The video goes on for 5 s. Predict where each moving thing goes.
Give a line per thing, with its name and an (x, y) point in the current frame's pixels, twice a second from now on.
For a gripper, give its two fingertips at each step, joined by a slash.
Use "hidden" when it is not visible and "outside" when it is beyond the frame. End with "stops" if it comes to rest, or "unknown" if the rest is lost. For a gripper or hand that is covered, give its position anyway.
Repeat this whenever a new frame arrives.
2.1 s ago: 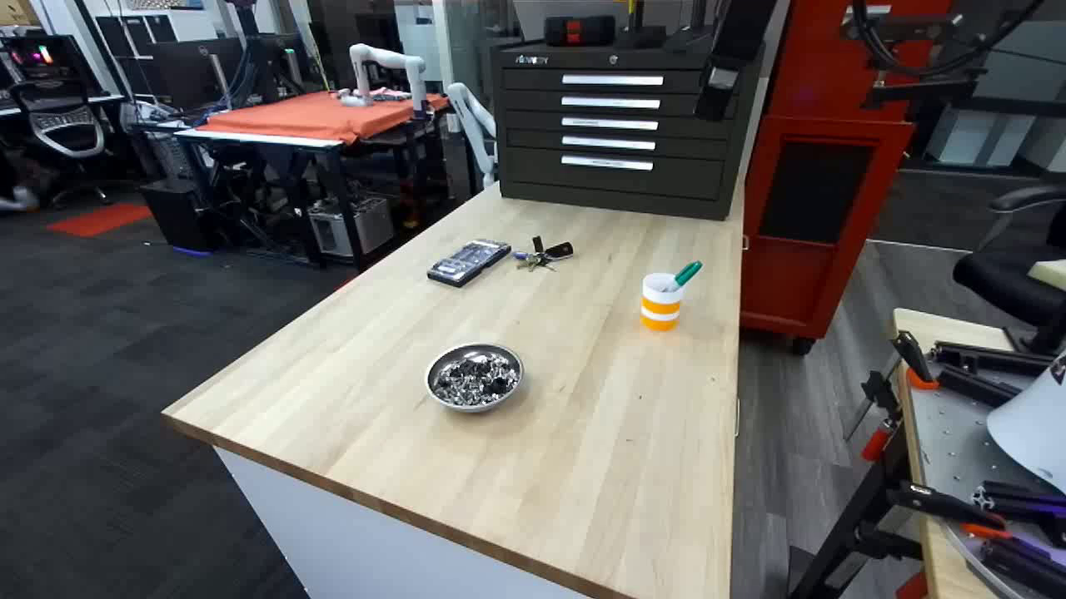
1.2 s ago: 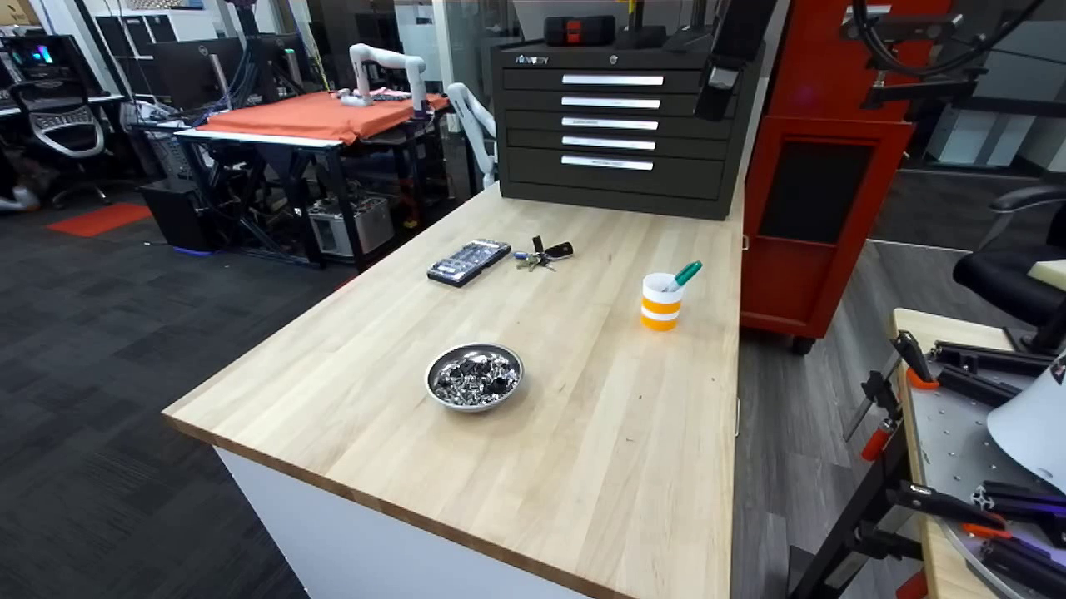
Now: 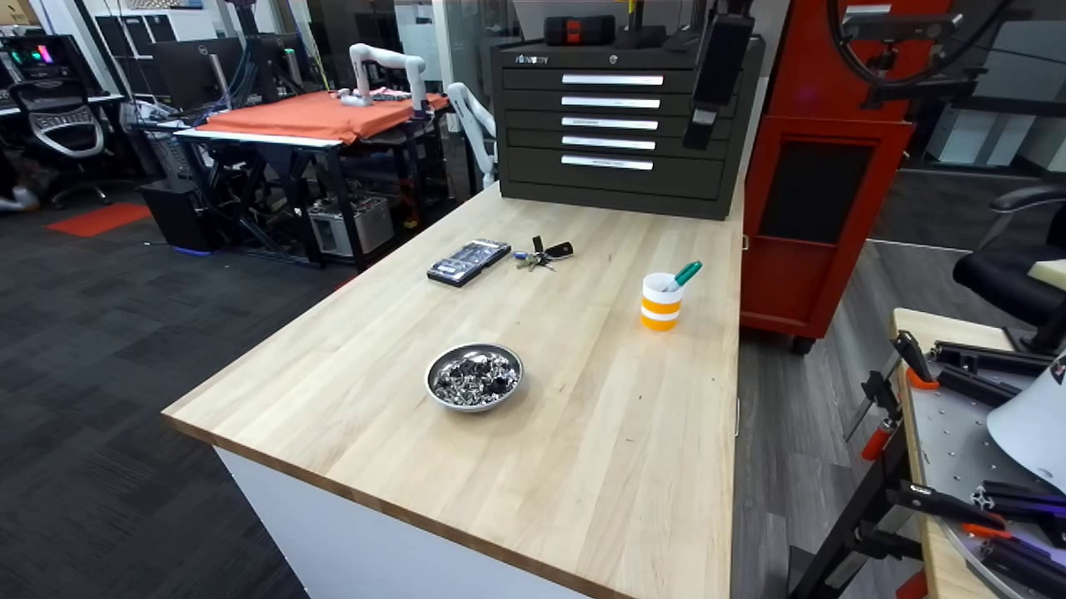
black robot gripper: (695, 146)/(701, 123) (690, 165)/(696, 138) (690, 166)/(695, 139) (687, 170)/(693, 143) (682, 183)/(687, 155) (684, 196)/(687, 167) (691, 215)/(695, 183) (699, 233)/(702, 199) (702, 243)/(704, 208) (700, 253)/(701, 218) (694, 267)/(696, 232)

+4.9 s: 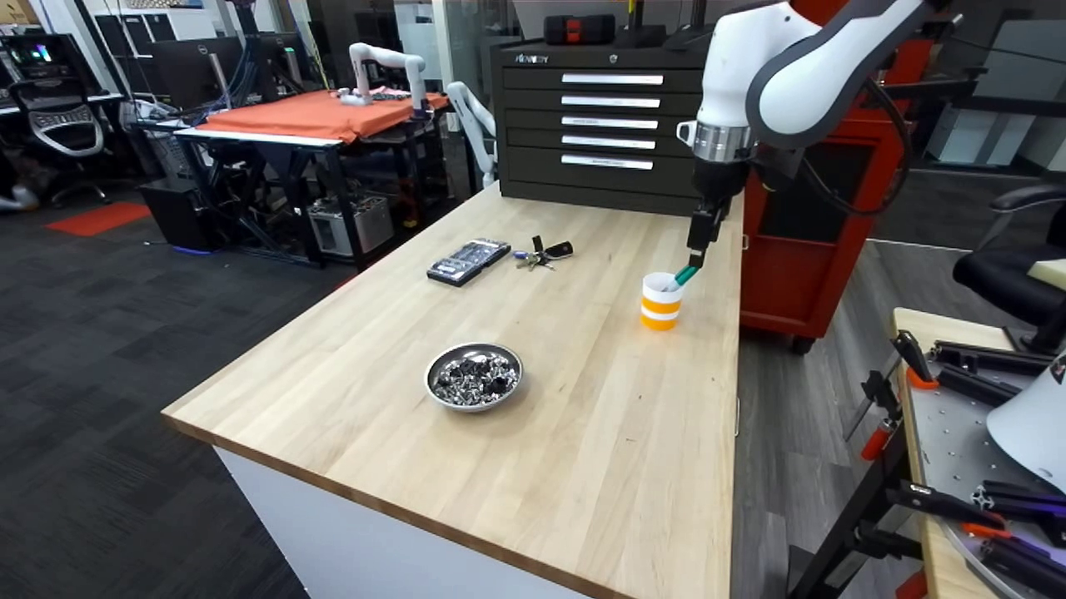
green-capped marker: (675, 288) (675, 288) (675, 288) (675, 288) (675, 288) (675, 288) (675, 288) (675, 287) (675, 277) (675, 256) (668, 226)
black robot gripper: (695, 266)/(696, 231) (692, 271)/(694, 237) (689, 275)/(693, 242) (692, 275)/(695, 244) (693, 280)/(696, 249) (694, 284)/(696, 253) (686, 282)/(689, 261) (685, 279)/(686, 271) (686, 269)/(688, 261) (686, 248)/(688, 240) (680, 215)/(681, 206)

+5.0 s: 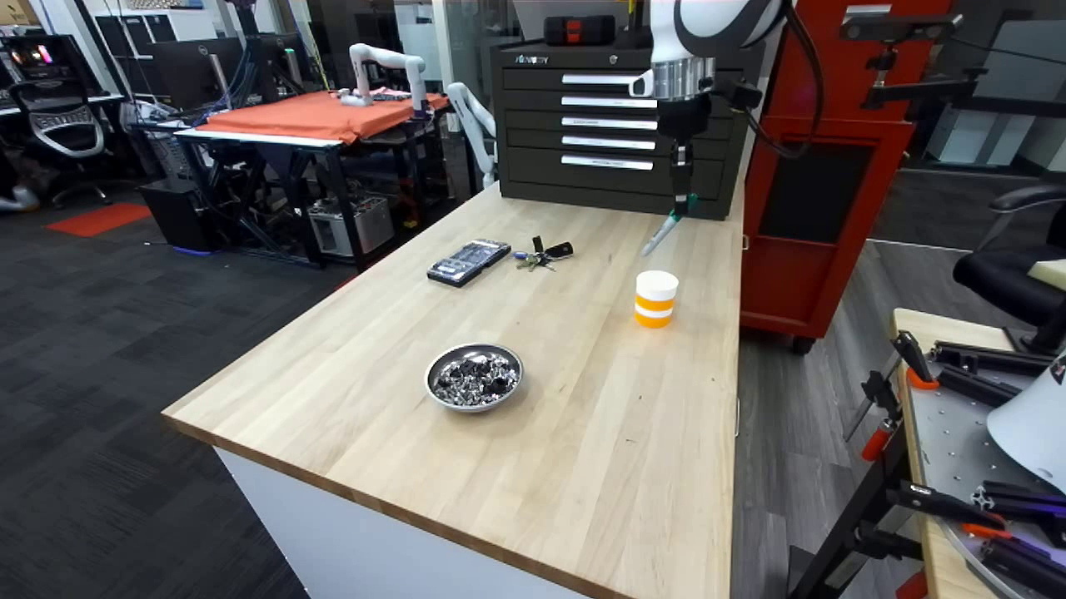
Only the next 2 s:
green-capped marker: (668, 226) (648, 236) (627, 271) (613, 308) (620, 337)
black robot gripper: (680, 215)/(681, 206) (659, 225)/(660, 217) (635, 263)/(636, 254) (623, 302)/(625, 290) (634, 329)/(646, 305)

